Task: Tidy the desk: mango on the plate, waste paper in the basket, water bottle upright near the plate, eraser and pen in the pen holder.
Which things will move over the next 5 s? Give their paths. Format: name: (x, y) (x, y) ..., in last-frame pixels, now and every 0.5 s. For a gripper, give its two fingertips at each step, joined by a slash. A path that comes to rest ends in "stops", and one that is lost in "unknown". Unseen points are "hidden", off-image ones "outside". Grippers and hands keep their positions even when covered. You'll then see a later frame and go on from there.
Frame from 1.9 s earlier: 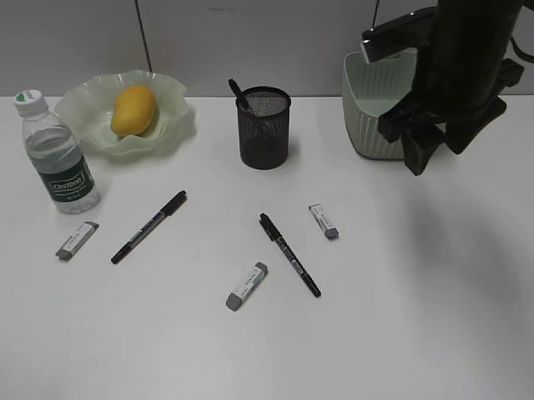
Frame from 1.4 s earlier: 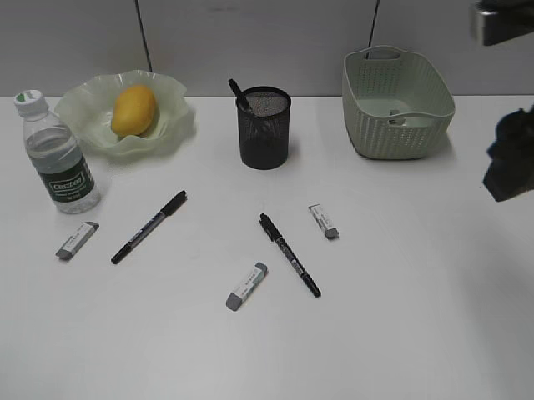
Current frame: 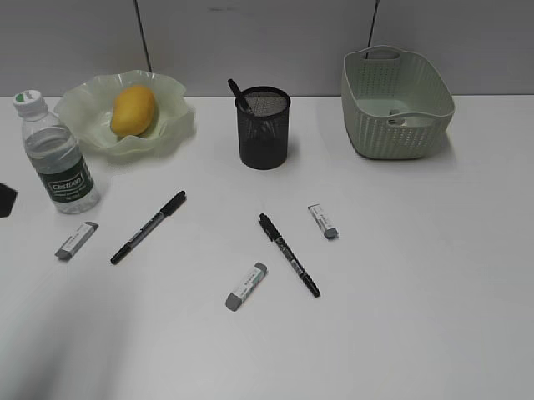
black marker pen: (149, 227) (149, 227) (149, 227) (149, 227) (149, 227) (149, 227) (150, 211) (208, 96) (239, 47) (258, 89) (263, 117)
robot's left gripper: outside (95, 143)/(130, 155) (132, 171)/(163, 184) (143, 188)/(172, 200) (154, 197)/(180, 210) (166, 206)/(179, 212) (167, 193)/(174, 196) (216, 63)/(225, 64) (237, 4)/(245, 3) (257, 42)/(266, 41) (249, 39)/(273, 37)

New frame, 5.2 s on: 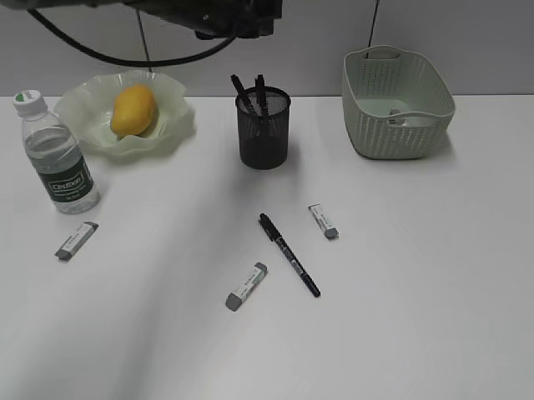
robot's left gripper: (244, 30)/(270, 29) (186, 91)/(223, 99) (133, 104)/(173, 118) outside outside outside stops
robot's right gripper: outside outside outside outside outside outside outside (450, 214)/(491, 202) (356, 179)/(391, 173) (325, 184)/(356, 178) (311, 202)/(341, 196)

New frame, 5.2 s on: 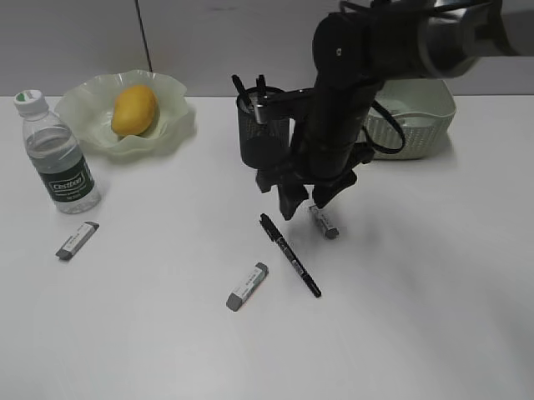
black marker pen: (290, 254) (290, 254) (290, 254) (279, 224) (261, 173) (296, 101) (358, 122) (267, 75) (264, 47) (264, 81) (265, 108)
robot's right gripper: (288, 210)/(318, 202) (260, 224)/(286, 213) (257, 232)/(278, 224) (265, 231)/(273, 227) (241, 157)/(250, 154) (264, 72)/(274, 68) (322, 81)/(333, 76) (241, 10)/(251, 5) outside (255, 23)/(265, 19) (255, 54)/(279, 48)

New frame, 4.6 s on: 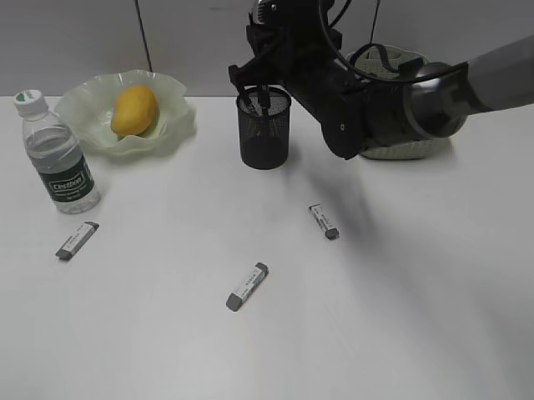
black marker pen: (264, 92) (265, 112) (267, 116) stops
robot's left gripper: outside outside outside outside outside outside outside outside outside outside/(12, 244) (21, 225)/(58, 235)
robot's right gripper: (256, 32)/(267, 29) (254, 54)/(279, 48) (275, 107)/(299, 97) (342, 193)/(368, 181) (403, 150)/(451, 130) outside outside stops

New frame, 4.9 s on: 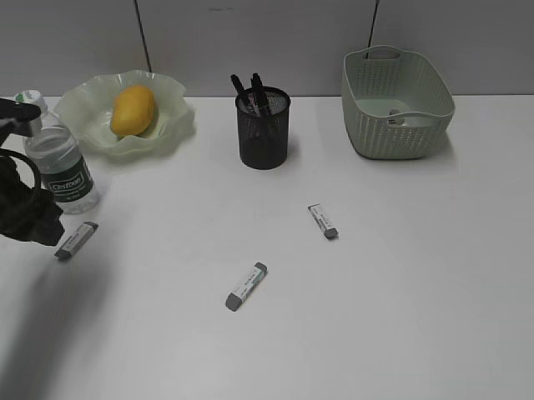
grey and white eraser: (78, 240) (78, 240) (78, 240) (76, 240) (85, 234) (154, 156) (224, 79) (250, 78) (262, 102) (264, 117) (267, 133)
robot's left gripper: (12, 226)/(49, 237) (45, 223)/(77, 235) (59, 240)/(85, 252) (67, 242)/(81, 249) (82, 238)/(91, 242) (169, 122)/(178, 125) (225, 40)/(235, 40) (253, 82)/(263, 82) (251, 88)/(269, 87) (249, 85)/(269, 86) (179, 142)/(200, 149)

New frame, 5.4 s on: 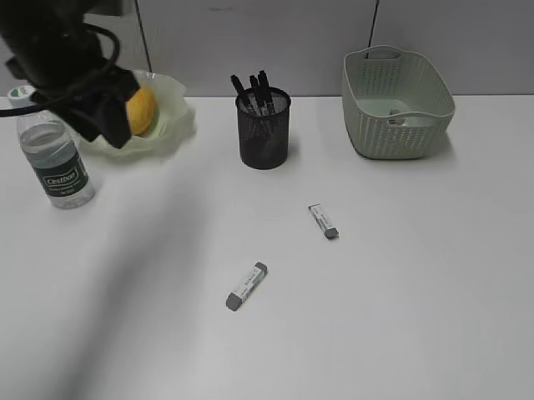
grey and white eraser: (324, 222) (324, 222) (324, 222) (324, 222) (324, 222) (324, 222) (324, 222) (327, 221) (322, 188) (297, 99) (275, 51)
robot's left gripper: (100, 134)/(125, 141) outside outside outside outside stops
robot's right gripper: outside outside outside outside (397, 243)/(434, 224) (322, 199)/(354, 188) (316, 218)/(346, 211) (318, 222)/(341, 216) (322, 216)/(333, 213) (290, 92)/(301, 91) (270, 55)/(281, 55)

